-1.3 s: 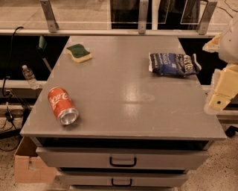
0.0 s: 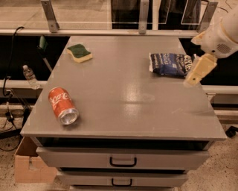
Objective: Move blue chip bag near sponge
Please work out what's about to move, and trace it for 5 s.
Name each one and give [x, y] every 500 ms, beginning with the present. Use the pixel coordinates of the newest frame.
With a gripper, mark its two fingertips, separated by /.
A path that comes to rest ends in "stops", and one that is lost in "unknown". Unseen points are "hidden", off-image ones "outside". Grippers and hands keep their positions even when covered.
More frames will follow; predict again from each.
blue chip bag: [174, 65] [174, 65] [173, 64] [173, 63] [176, 54] [179, 45] [176, 41] [152, 38] [128, 38] [109, 43] [98, 47]
robot gripper with yellow fingers: [187, 85]/[192, 41] [173, 80]/[184, 44] [166, 76]/[175, 53] [163, 70]/[168, 60] [170, 55]/[172, 50] [176, 43]/[178, 38] [174, 40]/[176, 34] [151, 38]/[152, 32] [125, 39]/[126, 32] [107, 44]/[108, 37] [97, 47]/[97, 39]

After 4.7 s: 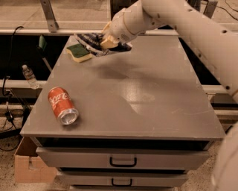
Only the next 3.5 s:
blue chip bag: [103, 45] [98, 47] [99, 50] [99, 53] [100, 57] stops
robot gripper with yellow fingers: [101, 46]/[102, 38] [97, 48]/[97, 40] [99, 50]/[98, 42] [102, 57]/[99, 37] [106, 64]/[100, 32] [109, 64]/[107, 21] [111, 55]/[114, 11] [129, 43]/[138, 3]

